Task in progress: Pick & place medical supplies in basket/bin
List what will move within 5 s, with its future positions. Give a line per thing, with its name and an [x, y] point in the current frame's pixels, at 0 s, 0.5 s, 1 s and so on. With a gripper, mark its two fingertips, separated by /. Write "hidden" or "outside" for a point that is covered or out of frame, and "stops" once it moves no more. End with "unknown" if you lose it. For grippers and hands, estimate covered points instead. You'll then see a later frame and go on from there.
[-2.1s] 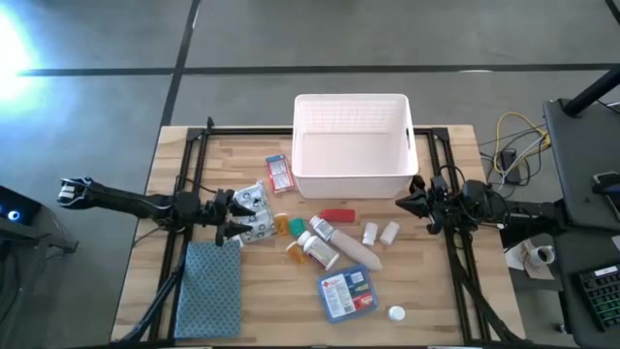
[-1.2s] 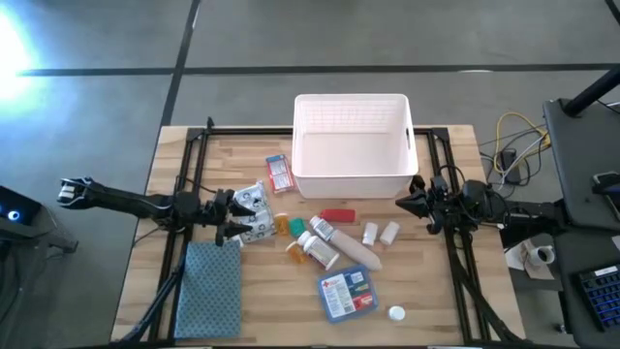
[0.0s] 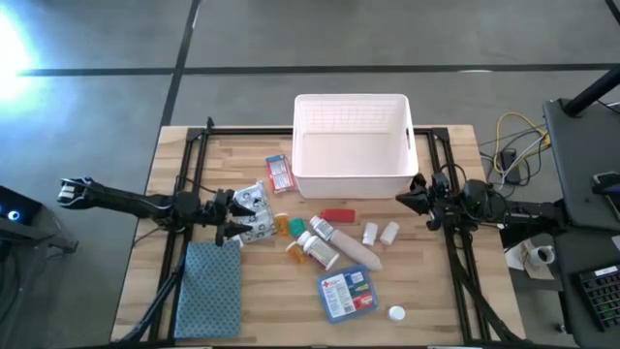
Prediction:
robot's left gripper: [255, 216]/[254, 229] [255, 216]/[254, 229] [255, 216]/[254, 228] [255, 216]/[254, 228] [255, 216]/[254, 228] [255, 216]/[254, 228] [255, 216]/[254, 228] [255, 216]/[254, 228] [255, 205]/[256, 211] [222, 204]/[233, 209] [216, 227]/[230, 228]
robot's right gripper: [397, 198]/[397, 198] [393, 210]/[393, 210] [387, 200]/[387, 200] [400, 233]/[406, 234] [389, 222]/[402, 229] [385, 236]/[398, 241] [365, 221]/[372, 221] [368, 142]/[378, 141] [365, 140]/[378, 136] [383, 152]/[398, 149] [383, 156]/[399, 153]

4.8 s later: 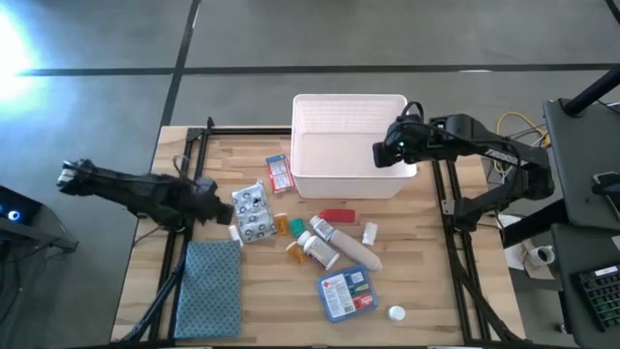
slim white tube: [235, 236] [235, 236] [235, 236] hidden hidden [321, 142] [318, 147] [318, 152] stops
robot's left gripper: [219, 214]/[232, 217] [220, 232]/[234, 232] [227, 238]/[241, 237] [231, 229]/[232, 229] [243, 177]/[244, 177] [312, 137]/[313, 138] [319, 126]/[324, 137] [310, 115]/[317, 132] [306, 134]/[313, 152] [292, 137]/[298, 155] [293, 139]/[299, 157]
robot's right gripper: [384, 155]/[400, 152] [383, 156]/[398, 152] [383, 153]/[398, 150] [383, 154]/[397, 150] [383, 154]/[397, 150] [385, 163]/[399, 158] [387, 165]/[402, 159] [388, 182]/[400, 170] [402, 253]/[412, 241] [407, 312]/[416, 297] [397, 326]/[405, 310]

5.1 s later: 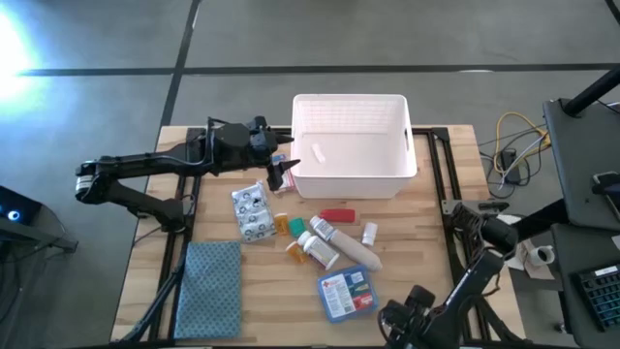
small white pill bottle: [370, 234] [370, 234] [370, 234] [370, 234] [370, 234] [370, 234] [370, 234] [370, 234] hidden hidden [371, 175]
white round-capped bottle: hidden hidden hidden [393, 257] [378, 217] [363, 178] [359, 172] stops
robot's left gripper: [293, 140]/[299, 157] [293, 140]/[299, 157] [294, 141]/[300, 158] [292, 147]/[298, 163] [286, 162]/[293, 177] [252, 160]/[265, 170] [253, 162]/[266, 171] [264, 171]/[274, 184] stops
robot's right gripper: [396, 326]/[404, 309] [396, 322]/[401, 306] [390, 311]/[396, 301] [391, 250]/[400, 245] [371, 150]/[381, 147] [367, 143]/[381, 139] [381, 173]/[398, 166] [380, 233]/[399, 229] [367, 237]/[383, 240] [369, 235]/[383, 237] [357, 202]/[365, 201]

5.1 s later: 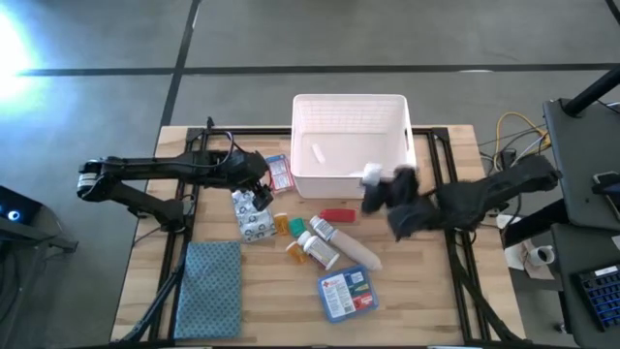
small white pill bottle: [371, 175] hidden hidden [373, 137] stops
slim white tube: [319, 153] [319, 153] [319, 153] [319, 153] [319, 153] [319, 153] [319, 153] hidden [326, 143] stops
orange pill bottle: [282, 224] [282, 224] [282, 224] hidden hidden hidden [312, 170] [324, 152] [349, 164] [360, 164] [369, 164]
robot's left gripper: [263, 175]/[272, 188] [259, 180]/[270, 190] [271, 197]/[276, 212] [283, 216]/[273, 228] [290, 220]/[279, 231] [279, 219]/[275, 225] [310, 161]/[310, 171] [319, 118]/[323, 141] [285, 179]/[283, 203] [298, 209]/[288, 228] [306, 208]/[297, 227]
robot's right gripper: [363, 178]/[372, 175] [366, 125]/[385, 124] [370, 142]/[388, 137] [370, 144]/[389, 138] [371, 149]/[390, 143] [372, 147]/[390, 141] [371, 143]/[389, 138] [372, 147]/[391, 141] stops

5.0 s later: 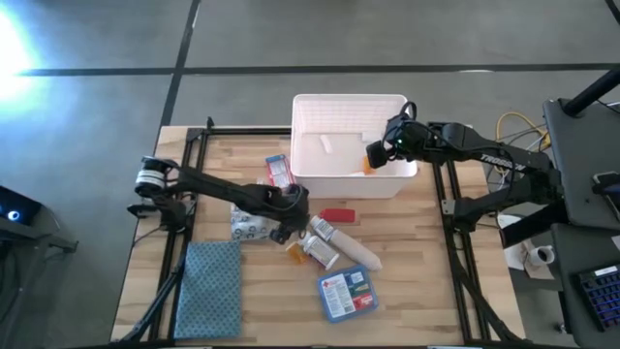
white plastic basket: [353, 145] [353, 145] [342, 153] [342, 153] [342, 153] [342, 153] [342, 153] [350, 152] stops
small white pill bottle: [373, 137] [373, 137] [370, 149] [370, 149] [370, 149] [370, 149] [371, 148] [375, 146] stops
slim white tube: [326, 143] [326, 143] [324, 146] [324, 146] [324, 146] [324, 146] [324, 146] [330, 147] [334, 147] [337, 146] [340, 146]
white round-capped bottle: [356, 176] [356, 176] [346, 185] [346, 185] [346, 185] [347, 186] [349, 186] [356, 185] stops
orange pill bottle: [369, 164] [369, 164] [362, 173] [361, 173] [360, 173] [360, 173] [360, 173] [370, 172] [376, 172] [380, 173] [384, 174]
green bottle: hidden hidden hidden [309, 133] [311, 139] [325, 180] [323, 179] [330, 179] stops
robot's left gripper: [306, 208]/[297, 227] [300, 210]/[294, 222] [278, 209]/[276, 217] [306, 126]/[310, 136] [303, 107]/[310, 124] [265, 123]/[275, 141] [257, 156]/[266, 171] [281, 166]/[288, 182] [264, 171]/[271, 186] [257, 193]/[264, 209] [261, 202]/[268, 218]
robot's right gripper: [372, 148]/[390, 142] [372, 149]/[391, 142] [372, 149]/[391, 142] [372, 149]/[391, 143] [378, 159]/[396, 150] [381, 174]/[396, 165] [364, 212]/[375, 200] [373, 210]/[391, 199] [373, 239]/[386, 224] [376, 278]/[389, 261] [350, 261]/[365, 248]

